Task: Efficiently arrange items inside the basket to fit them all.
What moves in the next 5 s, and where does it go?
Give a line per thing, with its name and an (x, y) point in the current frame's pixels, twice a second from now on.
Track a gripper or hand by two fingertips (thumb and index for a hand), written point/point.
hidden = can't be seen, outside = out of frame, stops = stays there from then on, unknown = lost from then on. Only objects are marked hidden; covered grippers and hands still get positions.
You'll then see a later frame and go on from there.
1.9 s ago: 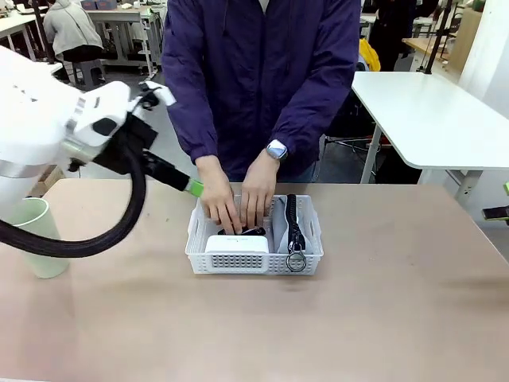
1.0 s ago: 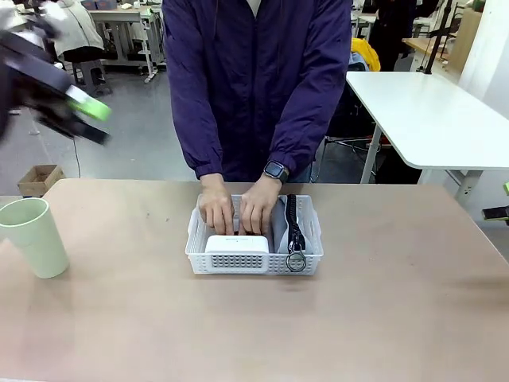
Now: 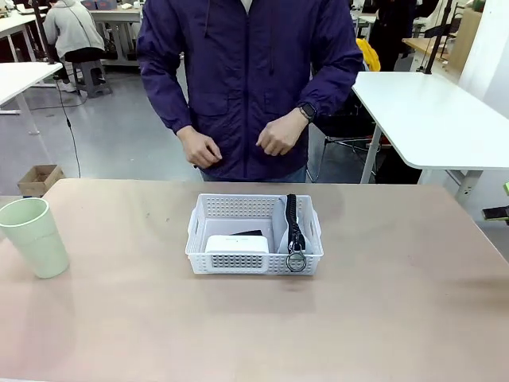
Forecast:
hand on the left: (215, 157)/(220, 158) (196, 186)/(192, 197) (197, 187)/(192, 198) (197, 187)/(193, 198) (204, 186)/(199, 197) (229, 187)/(224, 198) (228, 186)/(221, 197) (224, 185)/(217, 196) (220, 185)/(214, 196) stops
hand on the right: (262, 144)/(257, 145) (295, 187)/(301, 198) (296, 188)/(301, 199) (297, 189)/(302, 200) (304, 189)/(309, 201) (323, 189)/(327, 201) (324, 191)/(328, 202) (319, 191)/(323, 202) (313, 189)/(317, 200) stops
robot's left gripper: outside outside outside outside outside outside outside (2, 261)/(9, 232) (28, 269)/(36, 240) (32, 275)/(40, 248) (41, 276)/(50, 249)

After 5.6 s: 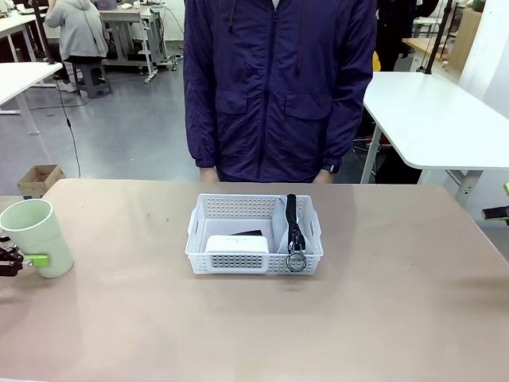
light green cup: (38, 237) (38, 240) (26, 230) (11, 217) hidden hidden (49, 205) (168, 210) (211, 215) (239, 189) (233, 185)
robot's left gripper: (47, 261)/(56, 235) (45, 262)/(56, 237) (54, 247)/(57, 239) (42, 232)/(43, 229) outside outside (43, 208)/(62, 170) (193, 245)/(217, 215) (194, 245)/(217, 215) (225, 218)/(240, 193) (231, 201)/(231, 183)

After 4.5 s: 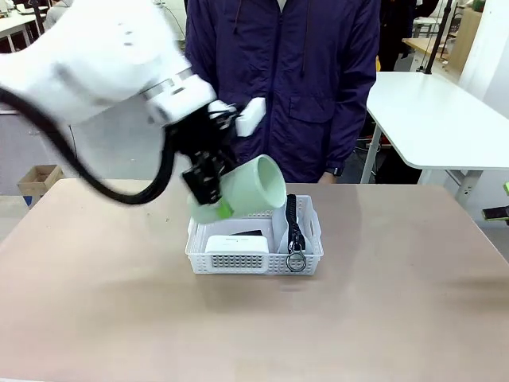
light green cup: (239, 189) (233, 185) (247, 189) (243, 202) (239, 211) (240, 213) (240, 216) (239, 218) stops
robot's left gripper: (225, 218)/(240, 193) (231, 201)/(231, 183) (246, 206)/(241, 188) (240, 216)/(238, 197) (237, 227)/(234, 208) (238, 228)/(235, 209) (238, 230)/(235, 212) (237, 232)/(234, 212) (240, 230)/(238, 210) (240, 193)/(240, 176) (122, 140)/(133, 133)

